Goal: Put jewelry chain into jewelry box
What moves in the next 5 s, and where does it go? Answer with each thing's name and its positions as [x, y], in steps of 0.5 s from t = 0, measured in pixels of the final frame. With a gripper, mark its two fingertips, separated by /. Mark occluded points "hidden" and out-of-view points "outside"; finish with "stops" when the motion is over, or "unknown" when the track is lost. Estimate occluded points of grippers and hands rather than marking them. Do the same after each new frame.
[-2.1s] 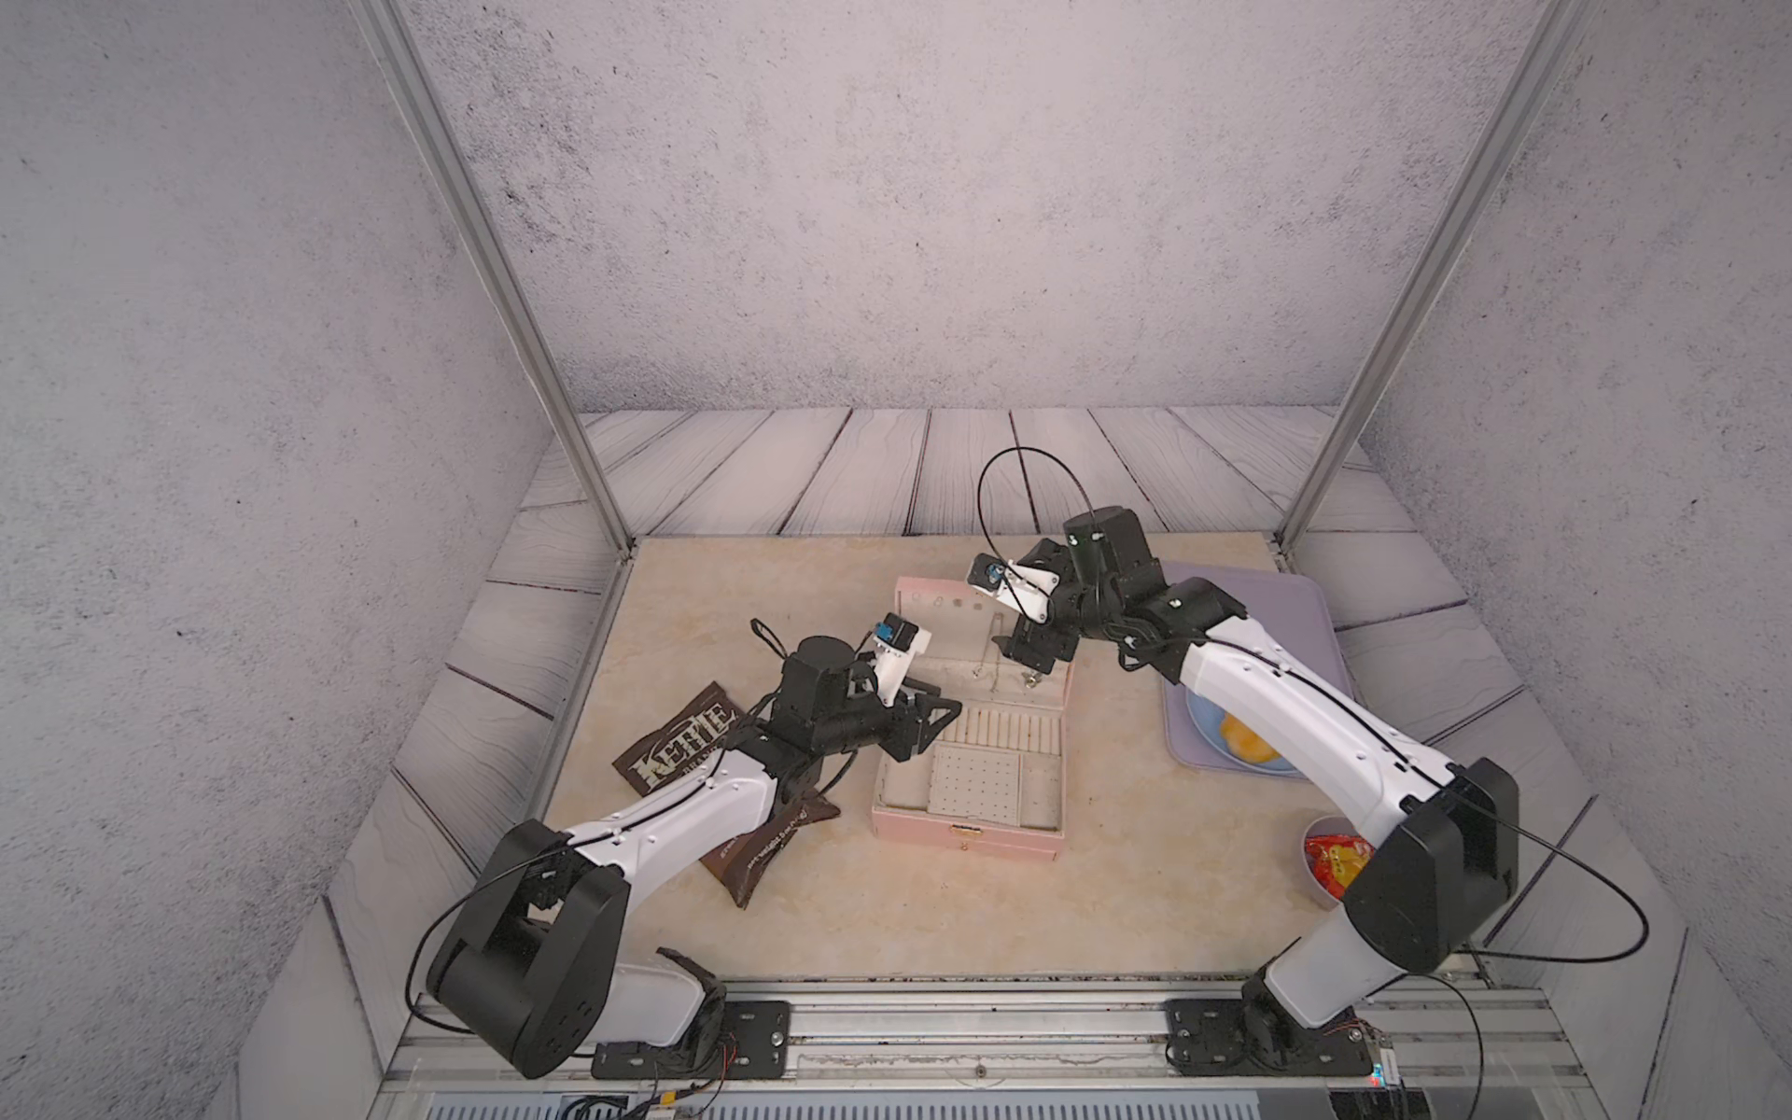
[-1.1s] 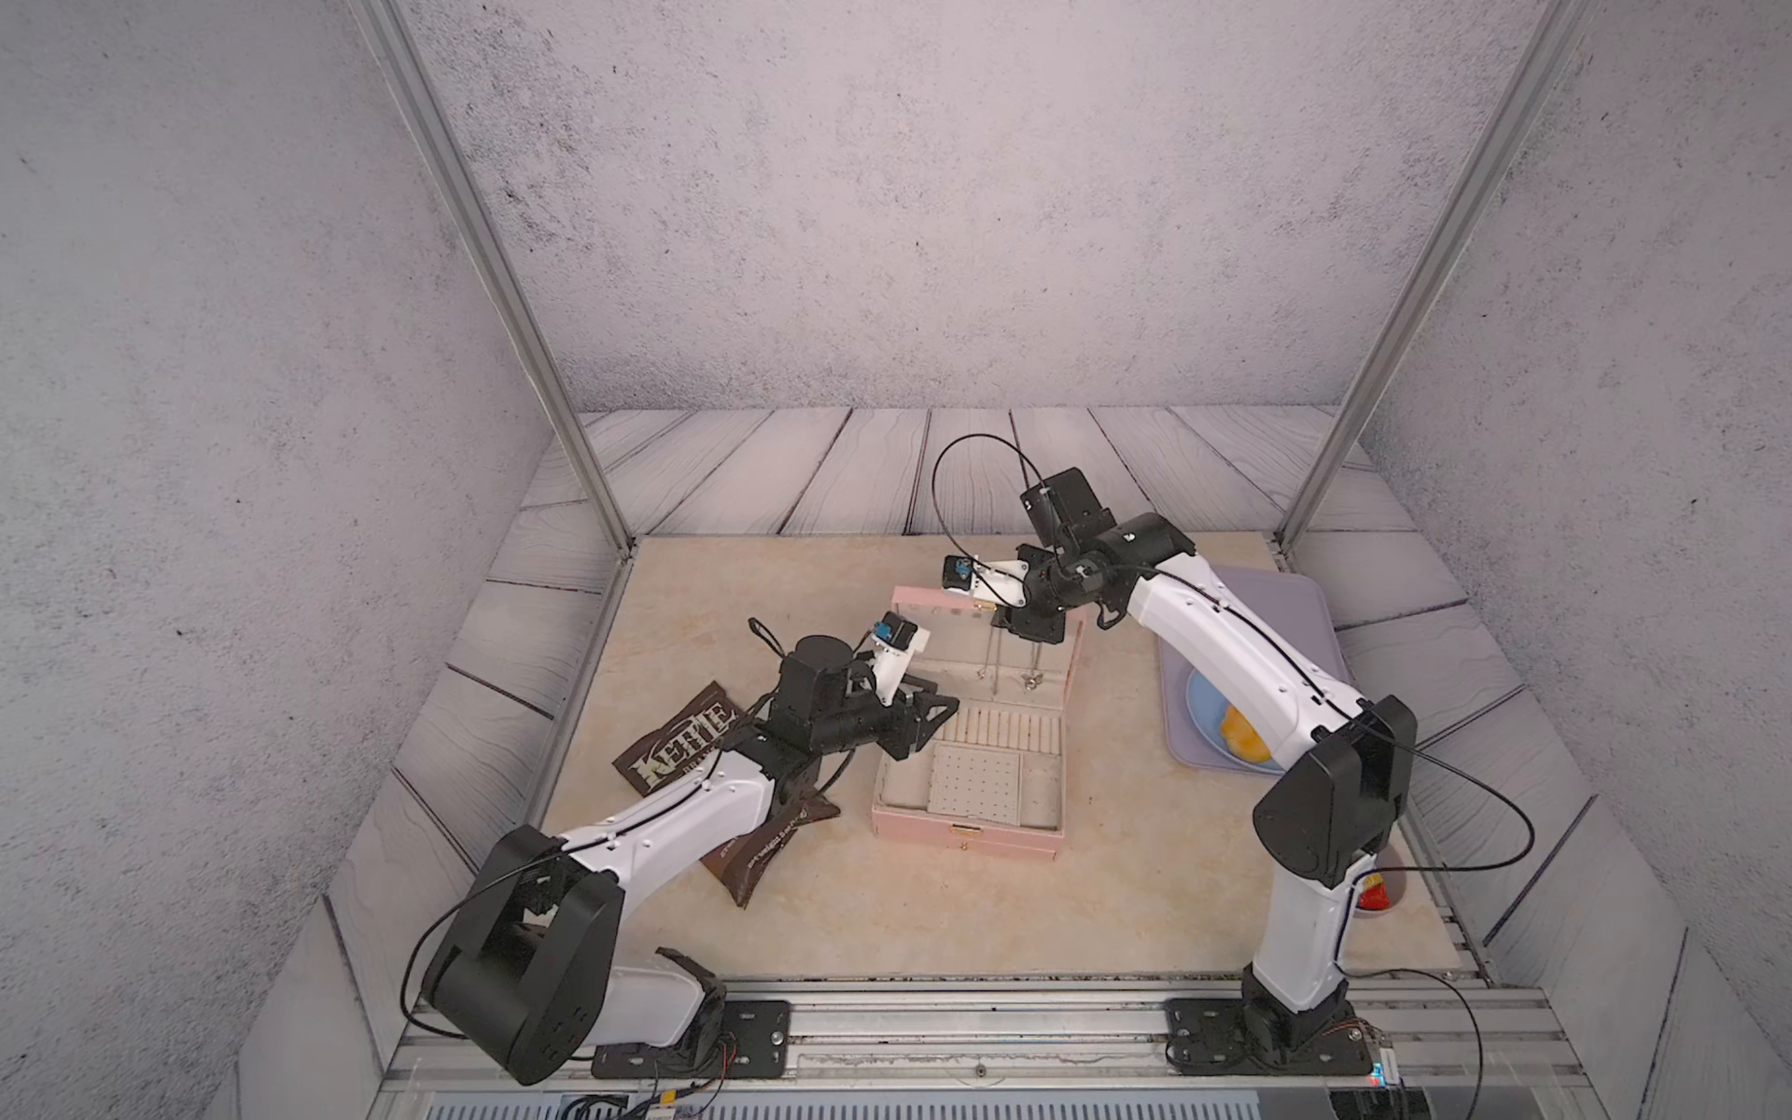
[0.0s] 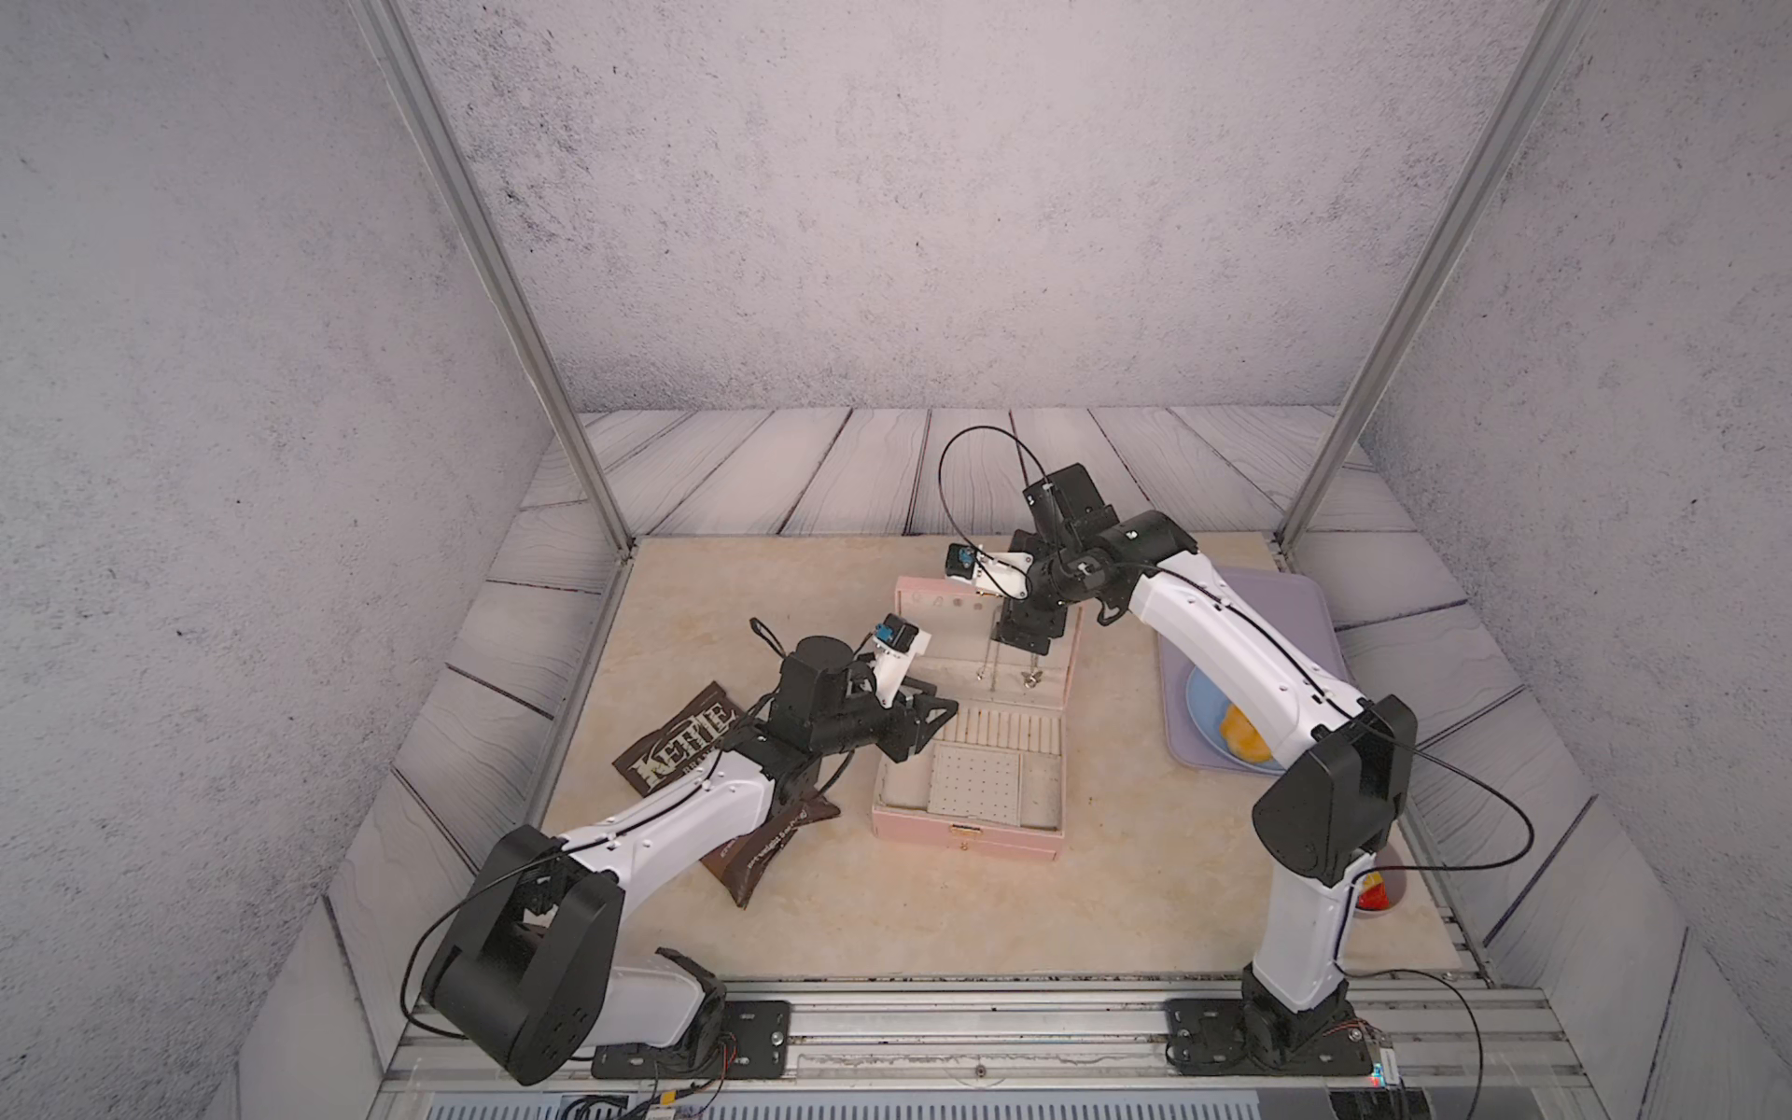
robot's left gripper: [934, 690]/[955, 706] [930, 687]/[952, 703] [940, 664]/[960, 695] [954, 659]/[967, 692] [963, 662]/[971, 686] [961, 678]/[961, 680] [961, 679]/[962, 681] [962, 679]/[962, 681] [962, 679]/[962, 681] [966, 680]/[967, 682] [978, 693]/[980, 695]
robot's right gripper: [992, 637]/[1005, 571] [1031, 600]/[1087, 544] [1038, 690]/[1087, 674] [1026, 708]/[1071, 694] [1023, 714]/[1067, 701] [1020, 704]/[1060, 698] [1000, 685]/[1023, 686] [995, 660]/[1008, 662] [991, 651]/[1005, 652] [1002, 681]/[1019, 682] [1032, 683]/[1052, 687]

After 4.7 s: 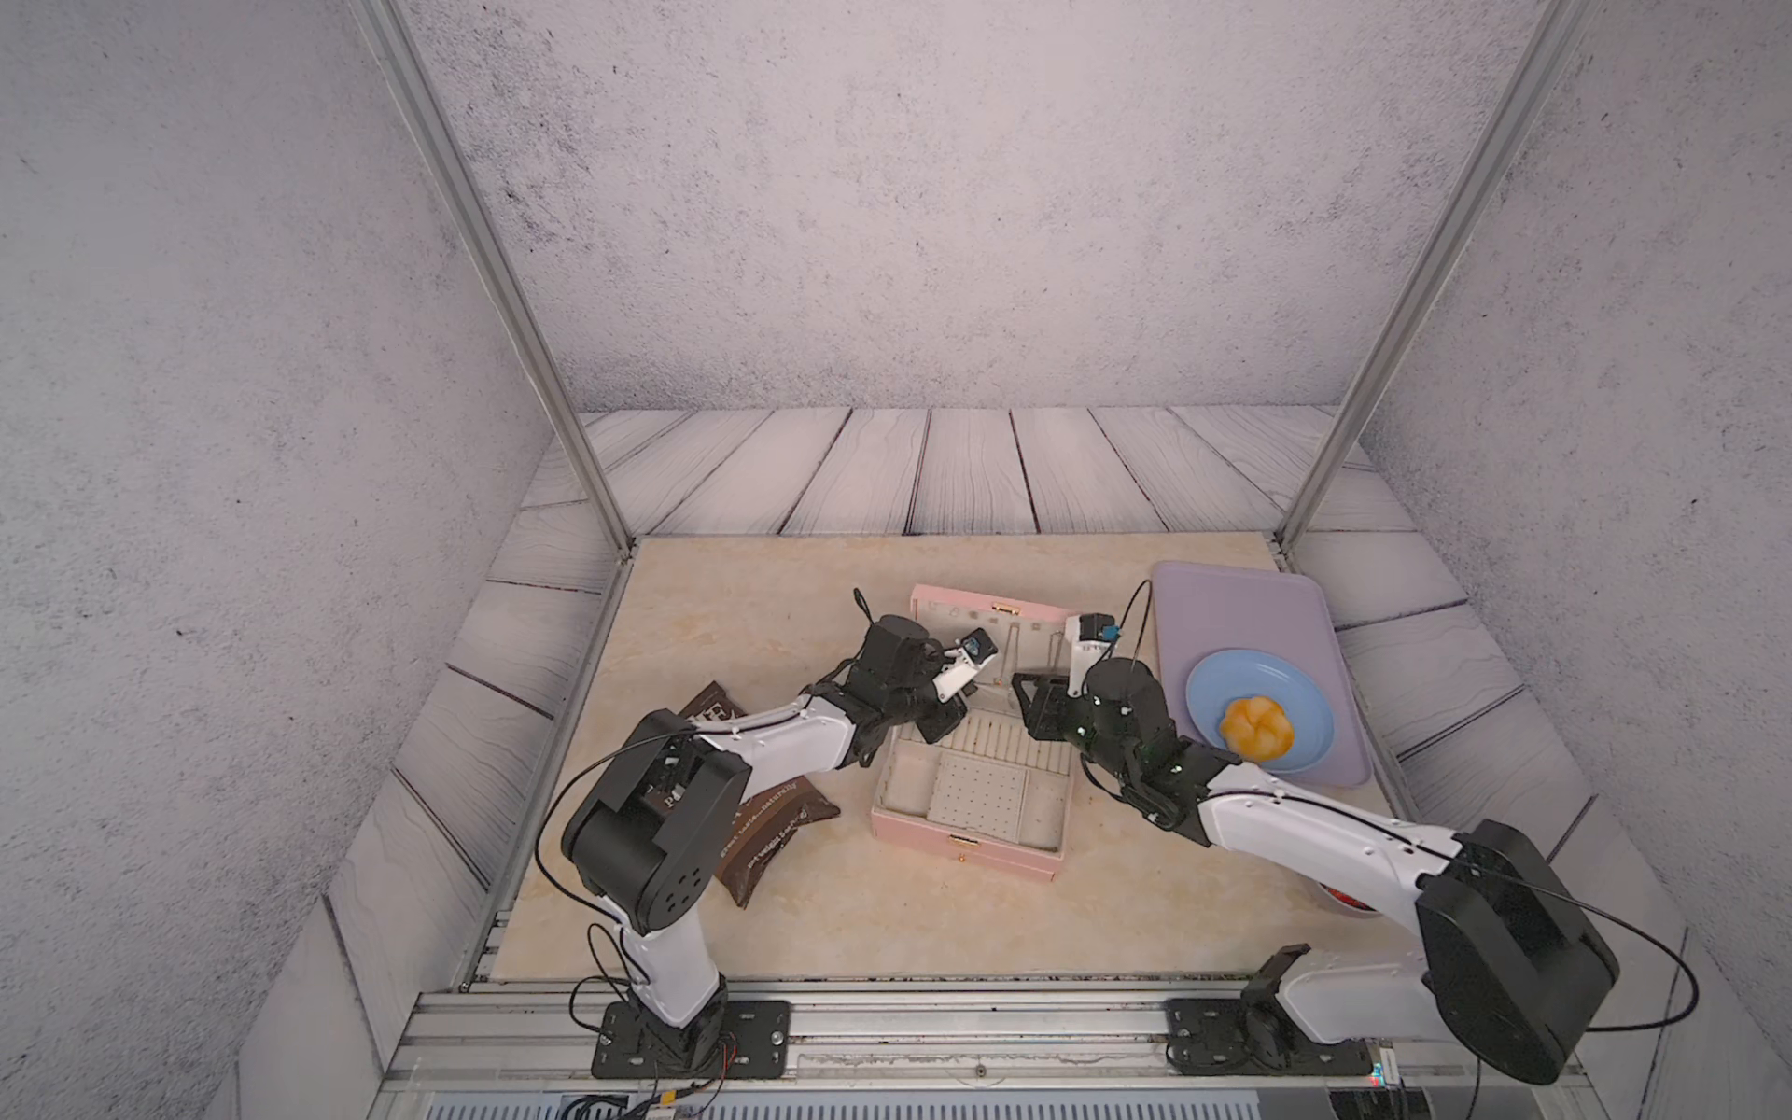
robot's right gripper: [1016, 677]/[1036, 679] [1034, 697]/[1053, 700] [1016, 704]/[1029, 706] [1013, 701]/[1025, 703] [1013, 696]/[1025, 698] [1012, 685]/[1027, 688] [1016, 686]/[1016, 686] [1019, 673]/[1019, 673] [1011, 693]/[1011, 693] [1013, 708]/[1013, 708] [1015, 715]/[1015, 715]

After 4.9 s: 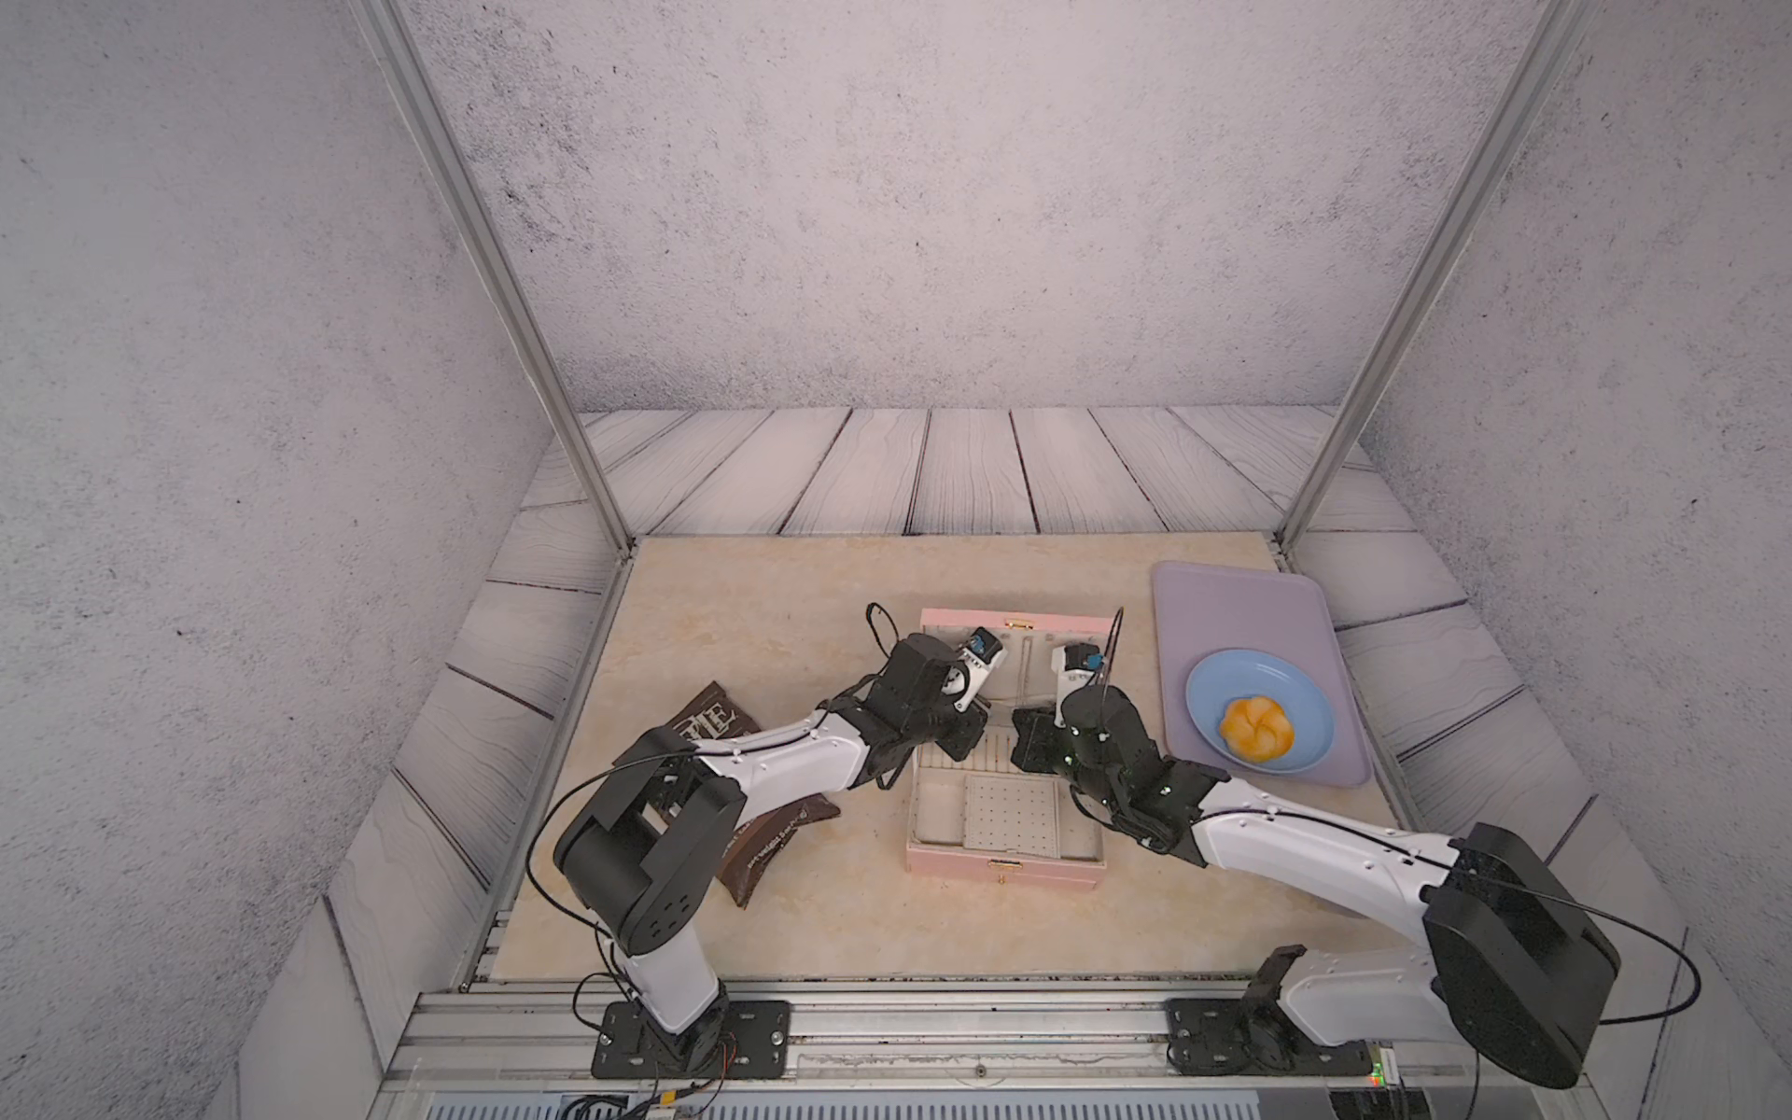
robot's right gripper: [1016, 714]/[1016, 714] [1013, 721]/[1014, 721] [1040, 708]/[1067, 710] [1022, 703]/[1041, 703] [1023, 694]/[1039, 695] [1024, 689]/[1031, 689] [1028, 690]/[1028, 690] [1030, 674]/[1030, 674] [1026, 670]/[1026, 670] [1023, 674]/[1030, 674] [1027, 677]/[1038, 678]

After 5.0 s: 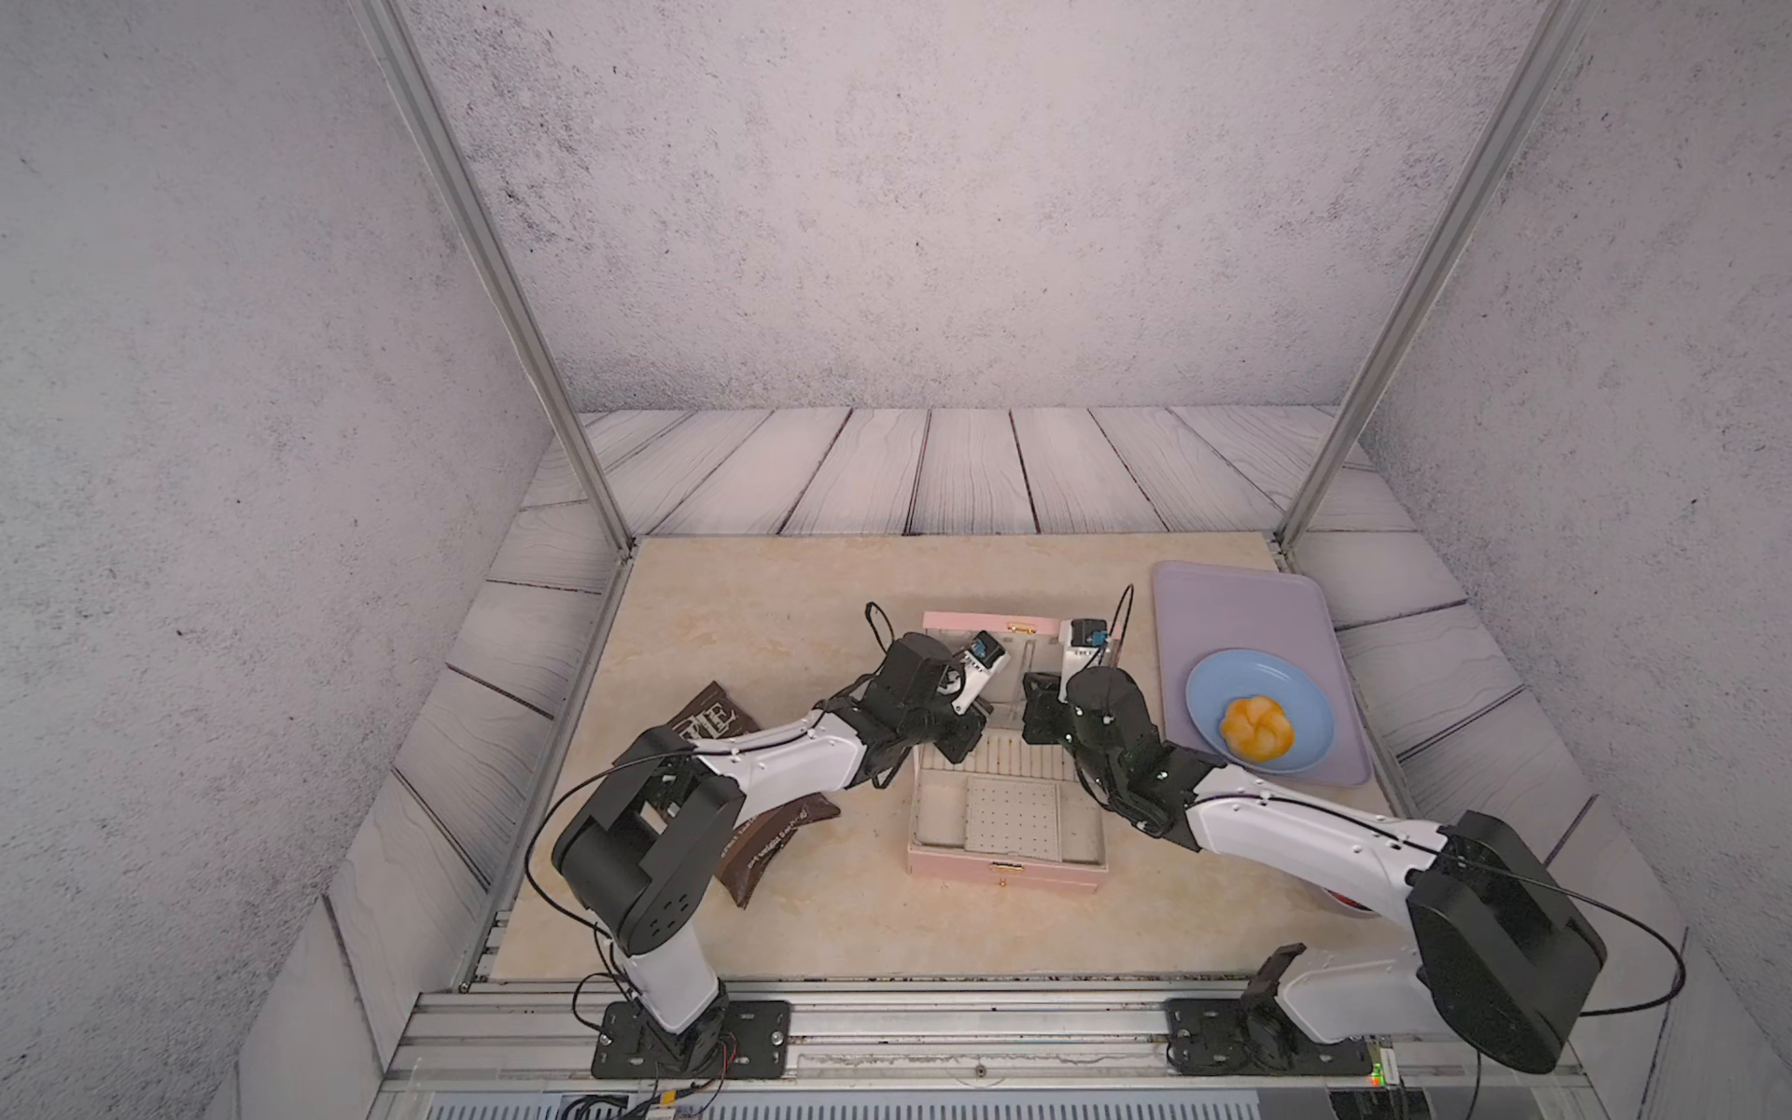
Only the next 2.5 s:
robot's left gripper: [990, 709]/[991, 711] [1001, 687]/[1011, 698] [981, 682]/[999, 702] [922, 721]/[949, 737] [742, 691]/[791, 687] [669, 710]/[741, 698]
robot's right gripper: [1027, 677]/[1038, 678] [1063, 698]/[1083, 699] [1066, 710]/[1111, 704] [1047, 725]/[1084, 723] [1165, 698]/[1220, 711] [1195, 681]/[1261, 700]

